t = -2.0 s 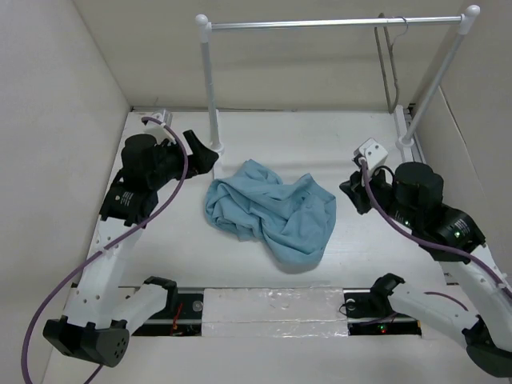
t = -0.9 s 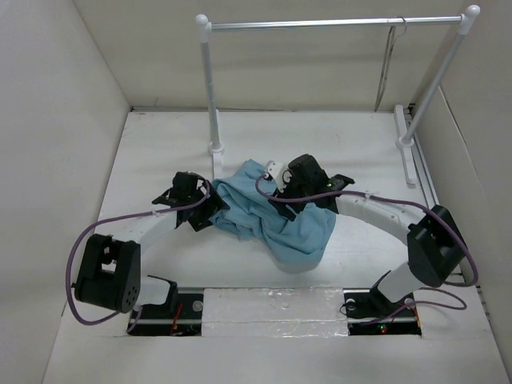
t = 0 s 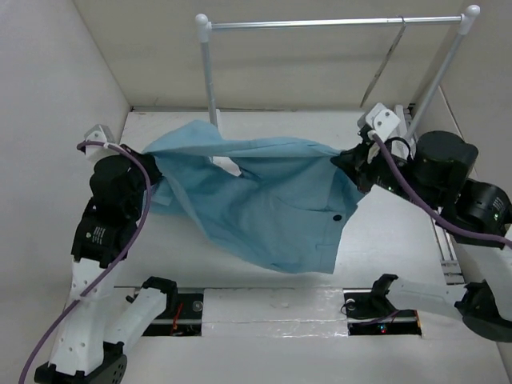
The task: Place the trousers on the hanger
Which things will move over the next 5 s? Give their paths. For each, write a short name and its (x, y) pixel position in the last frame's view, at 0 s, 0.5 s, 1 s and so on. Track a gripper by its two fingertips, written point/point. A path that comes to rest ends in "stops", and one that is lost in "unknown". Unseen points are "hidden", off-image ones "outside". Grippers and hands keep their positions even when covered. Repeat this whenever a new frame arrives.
light blue trousers: (261, 194) (280, 219) (280, 219) (280, 219) (280, 219) (280, 217) (278, 219) (274, 219) stops
robot's left gripper: (151, 157)/(153, 155) (171, 199)/(200, 186) (165, 223)/(187, 200) (153, 234)/(165, 207) (151, 227)/(158, 213) (141, 185)/(142, 183) (136, 176)/(155, 159) (164, 158)/(177, 149) (241, 212)/(256, 211) (271, 231)/(273, 231) (262, 239)/(264, 239)
robot's right gripper: (332, 153)/(332, 153) (365, 166)/(384, 162) (290, 249)/(297, 234) (282, 258)/(289, 242) (281, 262)/(287, 246) (287, 269)/(292, 258) (300, 279)/(303, 271) (349, 186)/(349, 186) (375, 188)/(386, 190) (367, 187)/(374, 189) (371, 182)/(371, 182)

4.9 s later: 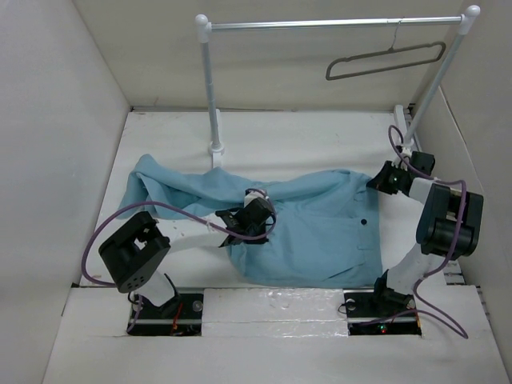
light blue trousers: (270, 219) (280, 208) (280, 208) (280, 208) (280, 208) (276, 211) (271, 213) stops
robot's left gripper: (264, 238)/(266, 238) (267, 245)/(272, 246) (221, 197)/(241, 190) (143, 203)/(158, 179) (153, 194)/(154, 191) (109, 214)/(113, 205) (108, 216)/(123, 186) (123, 211)/(132, 182) (142, 196)/(151, 180) (130, 156)/(131, 154) (146, 181)/(162, 164)
robot's right gripper: (368, 184)/(368, 184) (392, 153)/(400, 155) (312, 194)/(312, 194) (266, 265)/(270, 250) (272, 265)/(277, 250) (291, 275)/(291, 275) (290, 267)/(290, 267) (289, 264)/(292, 252) (297, 229)/(306, 216) (308, 212)/(320, 203) (304, 213)/(315, 203)

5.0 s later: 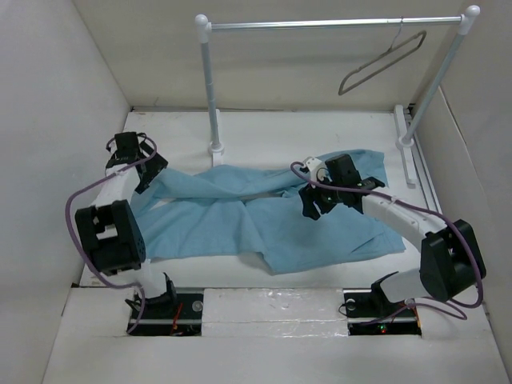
light blue trousers: (270, 213) (270, 213) (270, 213) (270, 213) (270, 213) (269, 213) (254, 201) (262, 219) (262, 218) (262, 218) (269, 218)
robot's left gripper: (148, 183)/(164, 166) (157, 178)/(167, 170) (156, 187)/(168, 178) (150, 187)/(160, 179) (148, 180)/(161, 170) (152, 172)/(153, 170) (113, 152)/(115, 150) (123, 154)/(125, 152) (122, 150)/(133, 141) (177, 150)/(197, 139) (188, 173)/(208, 164)
robot's right gripper: (303, 214)/(314, 204) (300, 222)/(310, 211) (305, 220)/(315, 209) (305, 219)/(314, 208) (301, 221)/(311, 210) (301, 218)/(311, 206) (316, 215)/(329, 206) (324, 198)/(339, 189) (360, 185)/(363, 185) (360, 180)/(374, 183) (372, 185)/(372, 185)

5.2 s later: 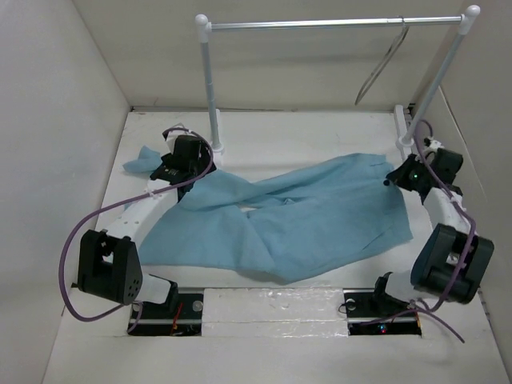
light blue trousers: (272, 218) (301, 217) (302, 217) (302, 217) (299, 215) (289, 211) (286, 212) (285, 212) (283, 210) stops
robot's left gripper: (188, 173)/(208, 163) (169, 178)/(190, 164) (154, 196)/(171, 177) (167, 170)/(170, 166) (146, 148)/(148, 147) (131, 140)/(133, 138) (135, 158)/(140, 154) (178, 225)/(182, 221) (165, 210)/(167, 206) (136, 206)/(142, 195) (150, 246)/(153, 230)
robot's right gripper: (391, 176)/(391, 176) (405, 181)/(419, 187) (304, 213)/(314, 206) (271, 263)/(278, 253) (266, 251)/(273, 240) (281, 215)/(290, 205) (279, 227)/(279, 227) (277, 234)/(280, 230) (290, 216)/(294, 212) (299, 217)/(304, 211) (298, 226)/(302, 220)

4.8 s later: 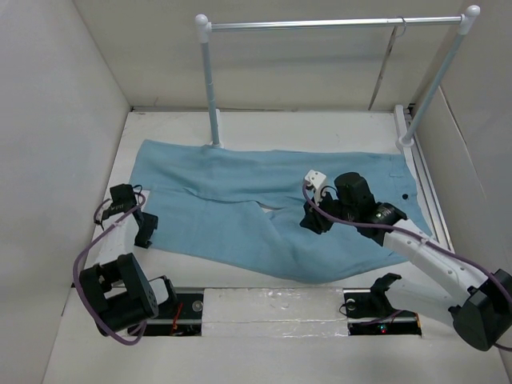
light blue trousers: (282, 208) (282, 208) (279, 208) (278, 208) (282, 209) (284, 210) (284, 210) (297, 200) (295, 200) (293, 199) (290, 197)
robot's left gripper: (149, 242)/(154, 229) (156, 249)/(157, 236) (151, 243)/(151, 240) (120, 217)/(120, 215) (167, 204)/(169, 203) (181, 202)/(183, 201) (170, 197)/(172, 196) (167, 200)/(169, 199) (161, 199)/(164, 198) (152, 201)/(155, 200) (136, 202)/(138, 201)
robot's right gripper: (299, 224)/(303, 218) (297, 217)/(300, 211) (298, 209)/(302, 202) (303, 225)/(311, 216) (365, 207)/(380, 211) (396, 204)/(414, 212) (398, 196)/(398, 196) (414, 186)/(429, 194) (432, 231)/(444, 245) (424, 235)/(431, 245) (433, 237)/(433, 237)

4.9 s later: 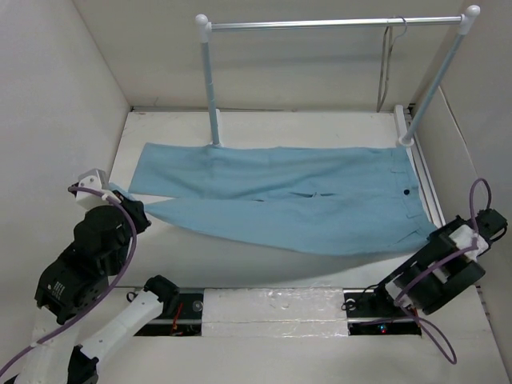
light blue trousers: (291, 197) (280, 195) (280, 191) (277, 183) (280, 180) (280, 180) (281, 182) (281, 185) (277, 191) (271, 199) (264, 206)
robot's left gripper: (139, 201)/(142, 200) (122, 200)/(124, 198) (151, 188)/(154, 186) (132, 166)/(134, 165) (140, 147)/(152, 139) (138, 179)/(158, 163) (155, 217)/(172, 198) (162, 196)/(165, 192) (148, 204)/(149, 202) (141, 231)/(152, 214) (180, 184)/(182, 183)
robot's right gripper: (431, 239)/(431, 239) (440, 216)/(440, 216) (422, 167)/(422, 167) (416, 158)/(416, 158) (408, 139)/(417, 144) (397, 156)/(397, 156) (389, 187)/(398, 196) (391, 189)/(391, 189) (392, 216)/(392, 216) (408, 211)/(420, 225) (408, 220)/(418, 237)

